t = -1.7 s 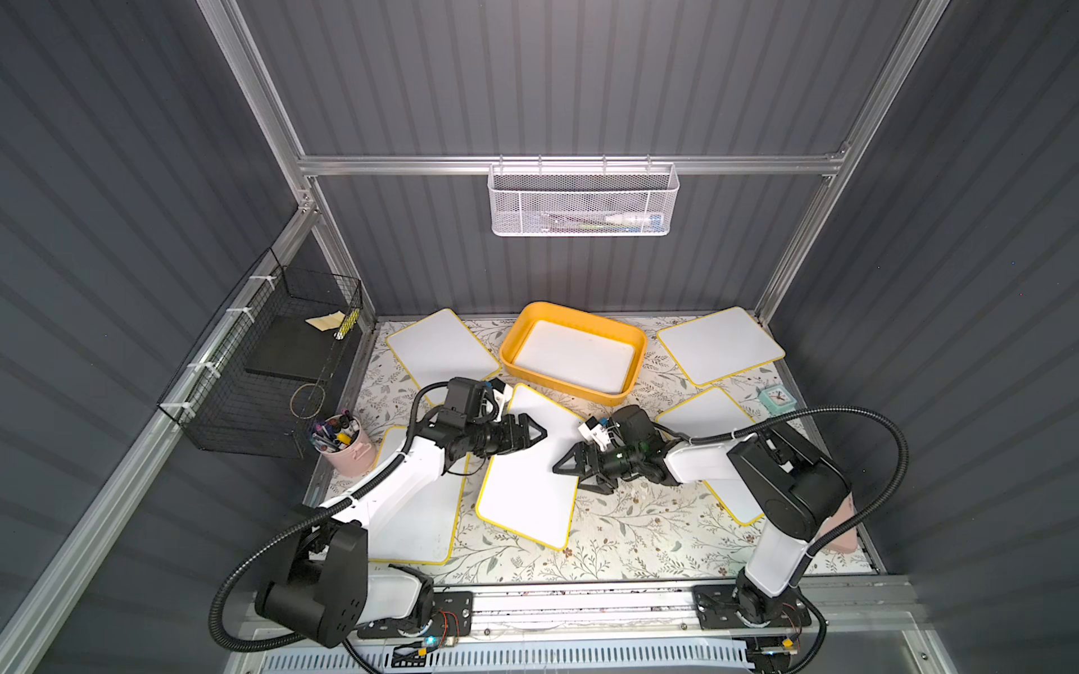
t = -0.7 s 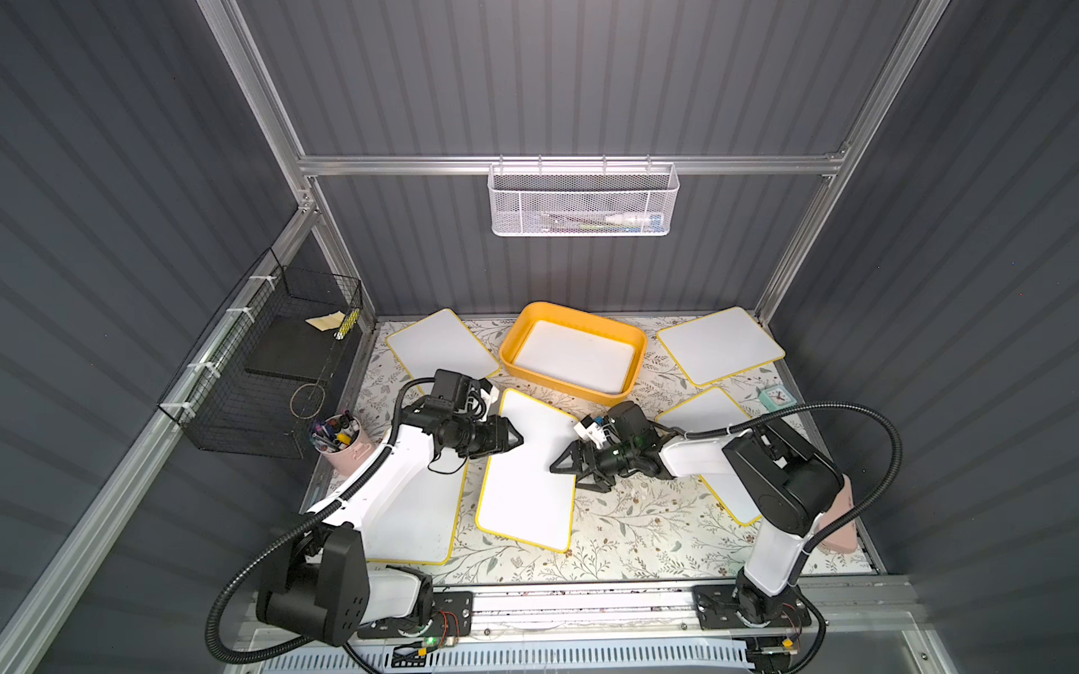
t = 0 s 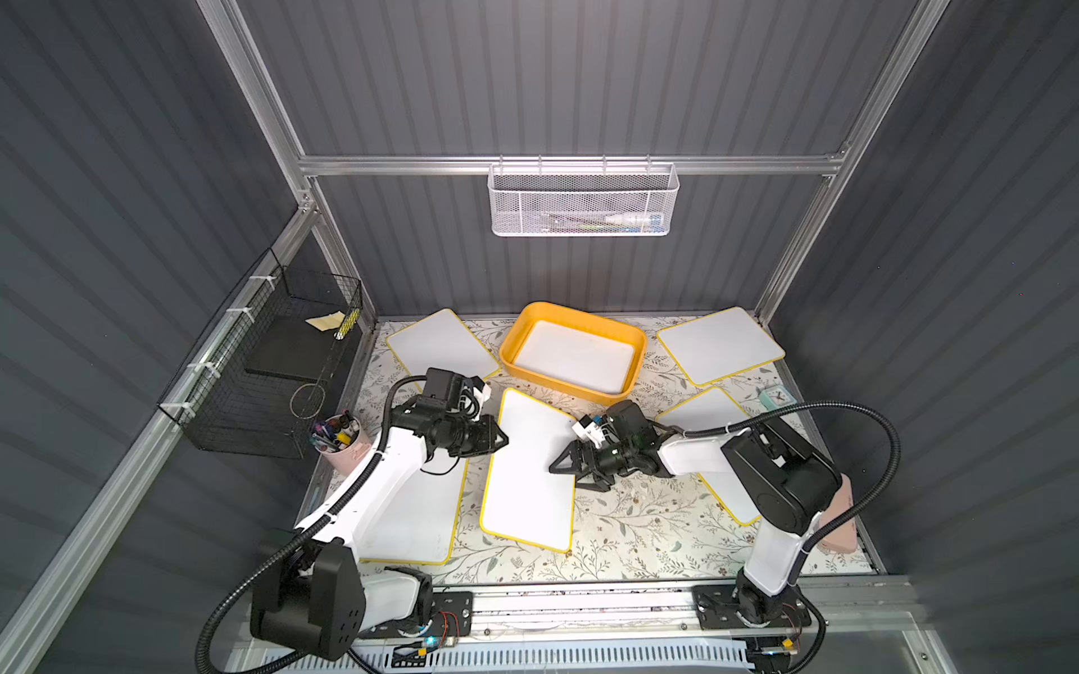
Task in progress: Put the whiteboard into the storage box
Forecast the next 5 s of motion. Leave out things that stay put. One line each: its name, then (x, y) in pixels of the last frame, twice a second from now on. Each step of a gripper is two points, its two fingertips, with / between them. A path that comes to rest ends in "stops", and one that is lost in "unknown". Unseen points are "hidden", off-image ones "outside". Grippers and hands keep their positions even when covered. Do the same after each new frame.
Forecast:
yellow-edged whiteboard: (531, 468) (528, 471) (524, 466) (524, 452) (530, 436) (528, 417) (517, 392) (499, 363) (509, 357) (521, 352) (534, 347)
robot's left gripper: (501, 443)/(508, 442) (506, 437)/(508, 437) (500, 435)/(502, 435) (502, 420)/(504, 419) (502, 405)/(504, 404) (501, 387)/(502, 386) (483, 375)/(484, 373) (464, 352)/(465, 351) (478, 354)/(479, 353) (498, 353)/(499, 351) (516, 348)/(516, 346)
robot's right gripper: (550, 470)/(569, 482) (551, 471)/(569, 482) (550, 471)/(569, 481) (550, 468)/(571, 477) (555, 463)/(579, 470) (575, 434)/(601, 439) (602, 429)/(631, 430) (610, 429)/(641, 429) (613, 428)/(644, 427) stops

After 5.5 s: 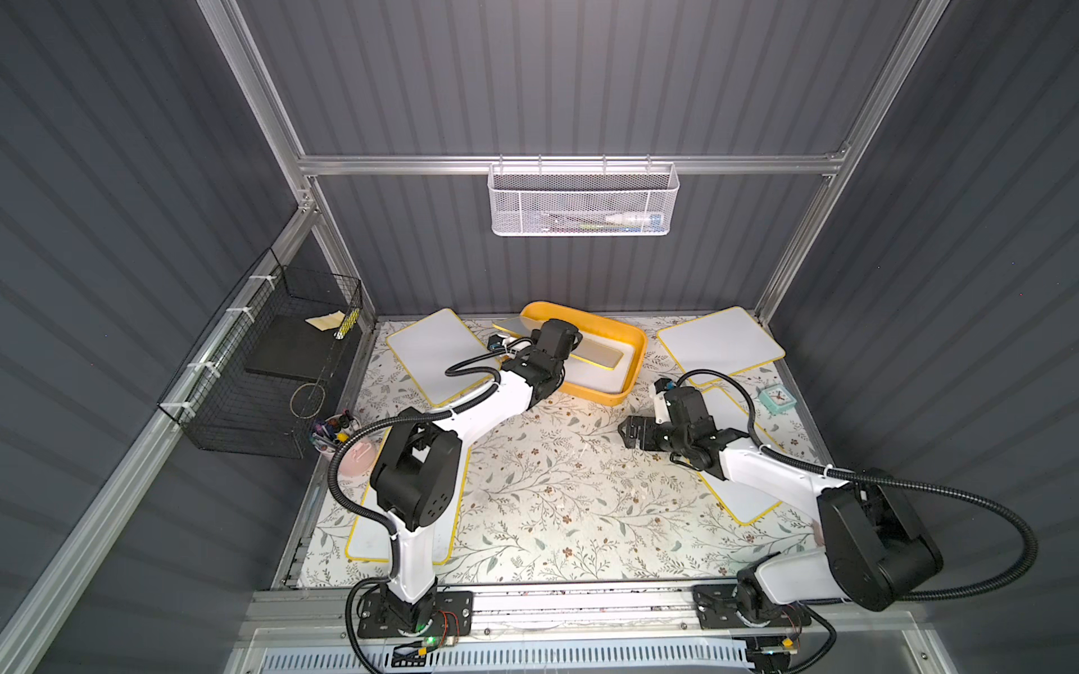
yellow-edged whiteboard: (415, 494) (415, 494) (415, 494) (415, 494) (415, 494) (415, 494) (415, 494) (415, 494) (416, 493) (421, 490) (450, 482)
robot's left gripper: (541, 342)/(541, 340) (547, 349)/(548, 347) (549, 352)/(549, 350) (553, 361)/(557, 347) (551, 368)/(562, 348) (544, 357)/(566, 344) (496, 407)/(522, 400) (460, 459)/(490, 452) (460, 474)/(489, 464) (463, 484)/(491, 473) (490, 478)/(515, 465)

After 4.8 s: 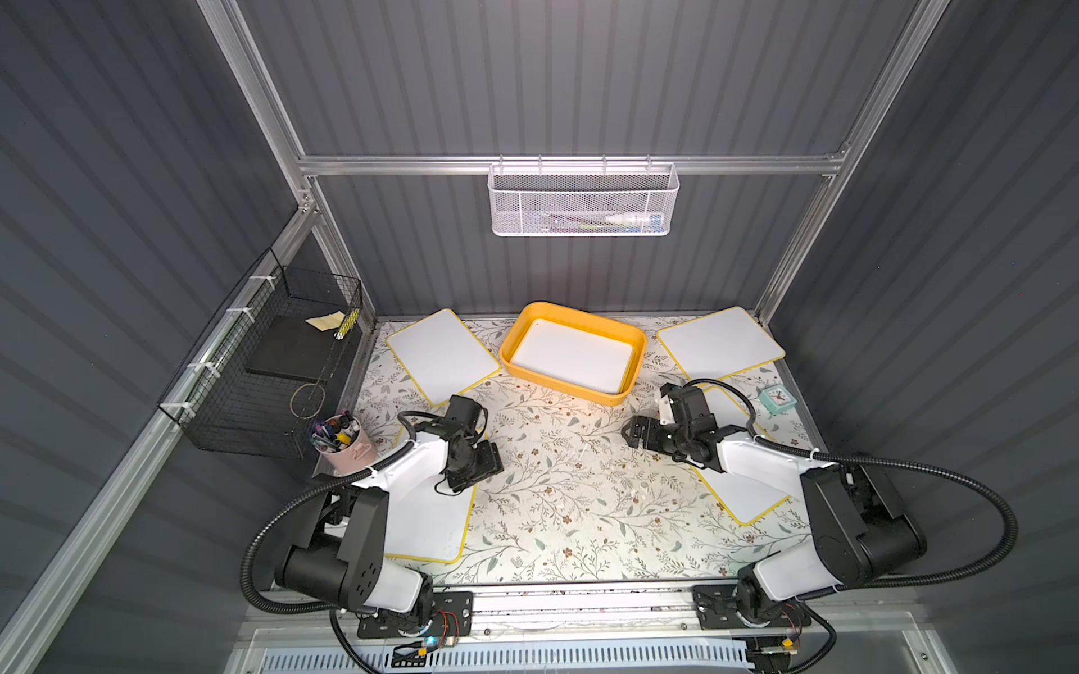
yellow-edged whiteboard: (425, 489) (492, 470) (525, 461) (527, 462) (531, 462) (551, 467) (568, 473) (566, 472) (564, 464) (565, 462) (561, 470)
robot's left gripper: (475, 483)/(502, 470) (538, 458)/(563, 447) (565, 447)/(591, 438) (480, 436)/(510, 425) (468, 464)/(497, 451) (508, 485)/(536, 470) (508, 492)/(539, 475) (510, 480)/(536, 459) (515, 466)/(538, 447) (517, 464)/(539, 446) (509, 477)/(532, 461)
robot's right gripper: (623, 429)/(654, 435) (622, 429)/(654, 435) (622, 429)/(653, 435) (599, 440)/(629, 443) (569, 451)/(598, 448) (567, 449)/(596, 446) (566, 449)/(594, 445) (566, 447)/(594, 444) (568, 442)/(597, 440) (569, 440)/(598, 438) (562, 446)/(589, 442)

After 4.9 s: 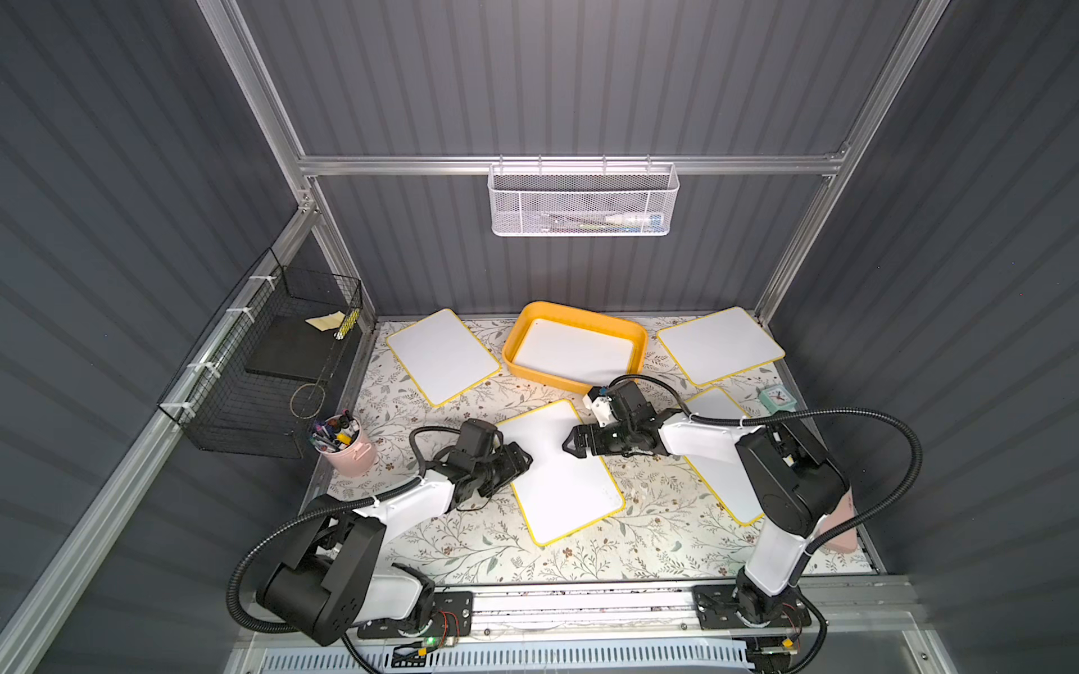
yellow-edged whiteboard: (561, 470) (561, 468) (560, 460) (554, 454) (549, 449) (545, 446) (541, 443) (539, 441) (536, 441) (530, 440) (523, 439)
robot's left gripper: (509, 477)/(532, 460) (509, 473)/(532, 459) (510, 460)/(533, 447) (517, 449)/(539, 437) (521, 442)/(542, 432) (520, 427)/(541, 419) (515, 424)/(536, 417) (513, 419)/(529, 414) (513, 419)/(519, 418) (514, 419)/(516, 418) (504, 416)/(505, 415)

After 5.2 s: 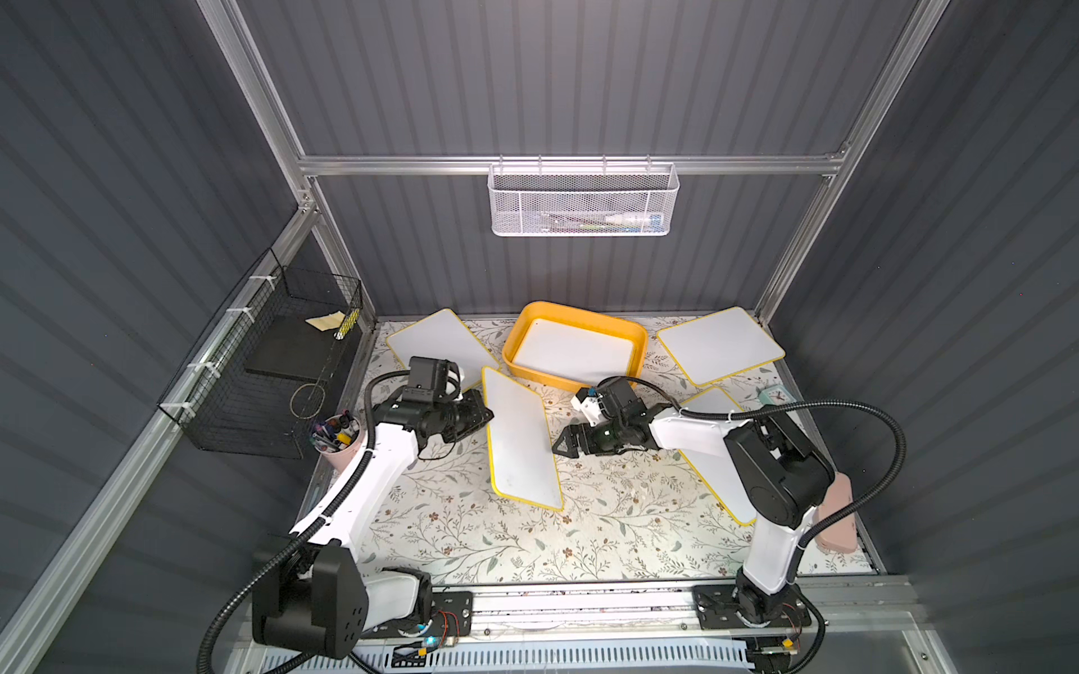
yellow-edged whiteboard: (521, 438) (524, 435) (524, 436) (528, 438) (531, 424) (532, 406) (525, 389) (518, 370) (535, 365) (554, 356) (559, 352)
robot's left gripper: (491, 416)/(492, 415) (490, 412)/(491, 411) (487, 416)/(488, 415) (489, 418)/(490, 416) (490, 405)/(491, 403) (489, 388)/(489, 386) (482, 377)/(482, 375) (471, 366)/(471, 365) (502, 368)/(502, 366) (527, 362)/(527, 360) (532, 349)/(532, 347)
robot's right gripper: (552, 449)/(579, 446) (553, 449)/(579, 446) (556, 449)/(582, 446) (560, 452)/(583, 451) (572, 445)/(594, 443) (587, 437)/(610, 433) (598, 433)/(623, 430) (603, 430)/(630, 428) (605, 431)/(633, 431) stops

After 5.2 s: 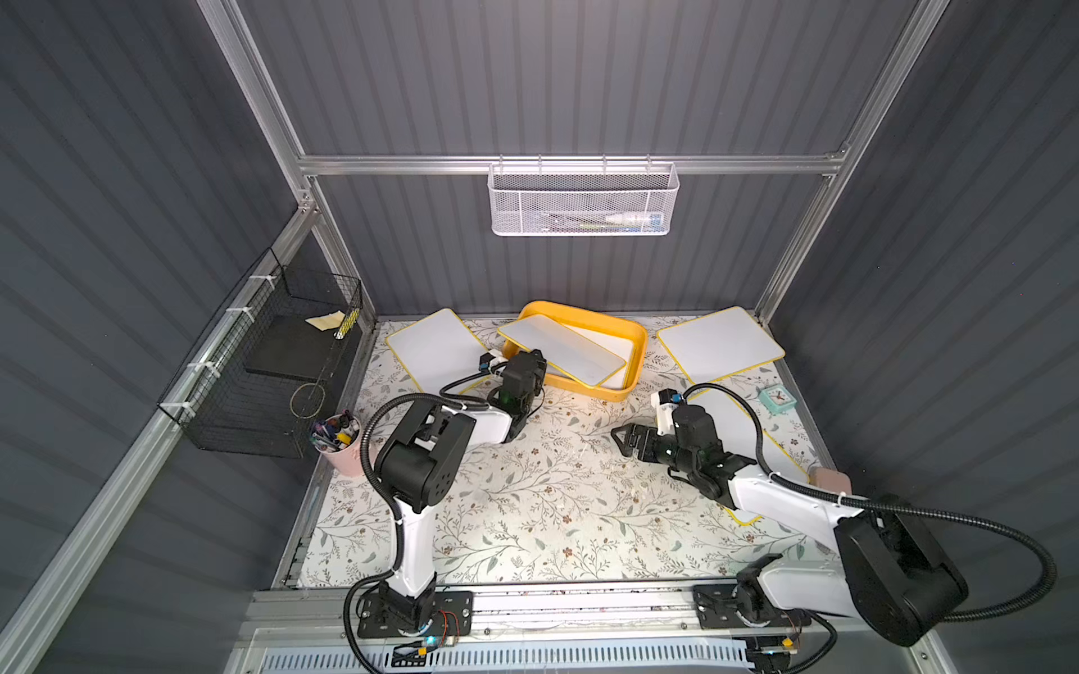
robot's left gripper: (537, 352)/(537, 351) (545, 352)/(545, 351) (547, 366)/(551, 352) (549, 363)/(561, 341) (563, 329)/(583, 314) (524, 329)/(551, 316) (472, 378)/(500, 368) (473, 391)/(498, 385) (464, 379)/(490, 379) (465, 387)/(489, 389) (469, 395)/(492, 395)

